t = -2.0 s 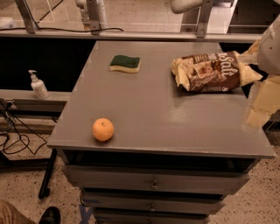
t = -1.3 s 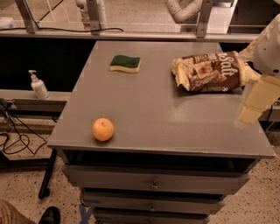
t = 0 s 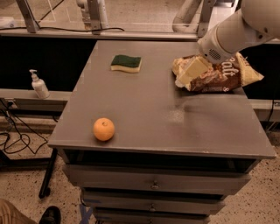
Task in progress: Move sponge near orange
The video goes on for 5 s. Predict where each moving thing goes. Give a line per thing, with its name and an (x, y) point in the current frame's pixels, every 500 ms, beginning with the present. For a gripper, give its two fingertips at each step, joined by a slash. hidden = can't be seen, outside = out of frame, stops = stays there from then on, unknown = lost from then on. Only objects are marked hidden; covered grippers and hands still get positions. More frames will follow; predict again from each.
green and yellow sponge: (125, 64) (125, 64) (125, 64) (125, 64) (125, 64) (125, 64) (125, 64) (125, 64) (127, 63) (131, 62) (134, 61)
robot gripper with yellow fingers: (178, 84)/(199, 42) (166, 82)/(188, 46) (159, 79)/(181, 47) (148, 77)/(170, 48) (135, 78)/(157, 50) (126, 78)/(149, 51) (125, 76)/(147, 50) (128, 72)/(143, 55) (131, 71)/(142, 58) (135, 70)/(145, 58) (139, 70)/(150, 56)

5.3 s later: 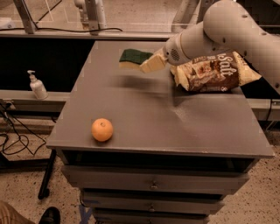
green and yellow sponge: (136, 60) (142, 74) (148, 88) (151, 102) (149, 113) (145, 123) (140, 127) (138, 131) (137, 132) (137, 133) (136, 136)
robot gripper with yellow fingers: (142, 69)/(153, 55) (148, 84)/(160, 68) (155, 99)/(167, 81) (159, 113)/(171, 93) (158, 125)/(169, 104) (154, 134)/(165, 113) (149, 139)/(160, 117) (146, 142)/(157, 120) (146, 143)/(157, 122) (145, 145)/(156, 121) (142, 151)/(154, 119)

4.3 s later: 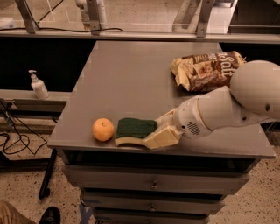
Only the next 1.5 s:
robot gripper with yellow fingers: (146, 143)/(157, 122) (143, 149)/(155, 120) (145, 156)/(165, 112) (156, 146)/(178, 103)

